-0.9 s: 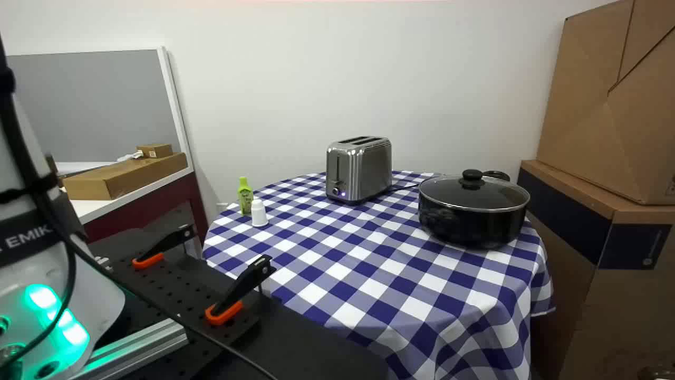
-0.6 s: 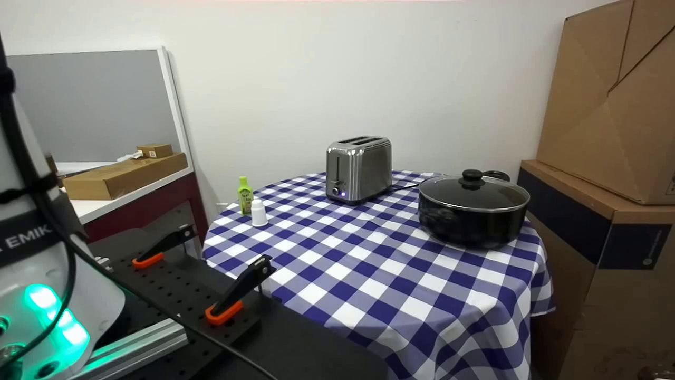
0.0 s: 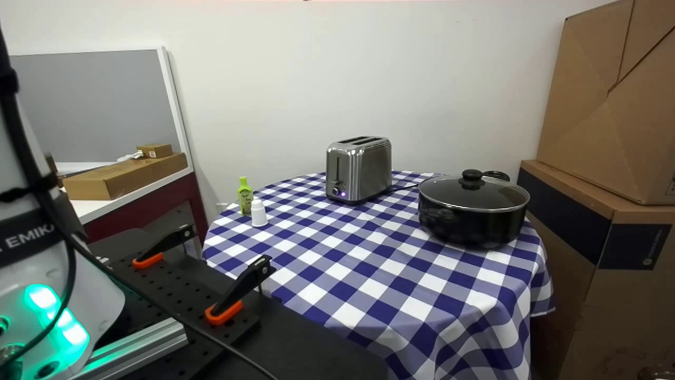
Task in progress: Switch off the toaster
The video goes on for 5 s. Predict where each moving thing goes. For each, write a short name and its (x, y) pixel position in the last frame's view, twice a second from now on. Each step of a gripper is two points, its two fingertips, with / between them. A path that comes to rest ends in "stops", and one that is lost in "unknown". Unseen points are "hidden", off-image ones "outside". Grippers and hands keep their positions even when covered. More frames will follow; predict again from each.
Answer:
gripper: outside/(313, 2) (332, 33)/(312, 37) (341, 83)/(340, 83) (352, 128)/(352, 128) (346, 162)/(346, 162) (342, 185)/(341, 185) (336, 197)/(336, 197) (335, 199)/(334, 199) (342, 204)/(341, 204) (337, 200)/(336, 200) (335, 198)/(335, 198)

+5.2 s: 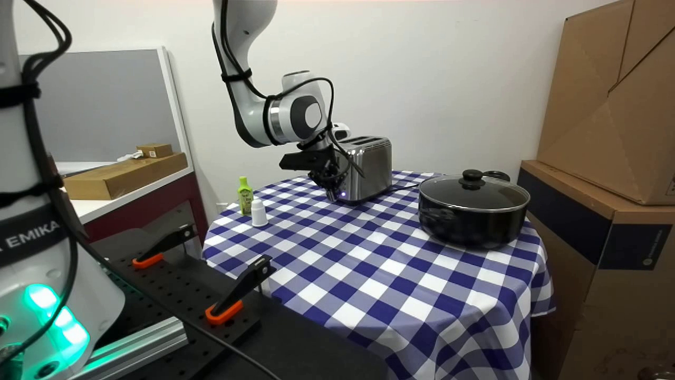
gripper: (335, 199)/(335, 199) (336, 196)/(336, 196) (338, 198)/(337, 198) (341, 199)/(341, 199) (344, 193)/(344, 192) (344, 190)/(344, 190) (338, 185)/(338, 185) (326, 152)/(326, 152) (314, 124)/(314, 124) (316, 94)/(305, 93) (318, 91)/(304, 90)

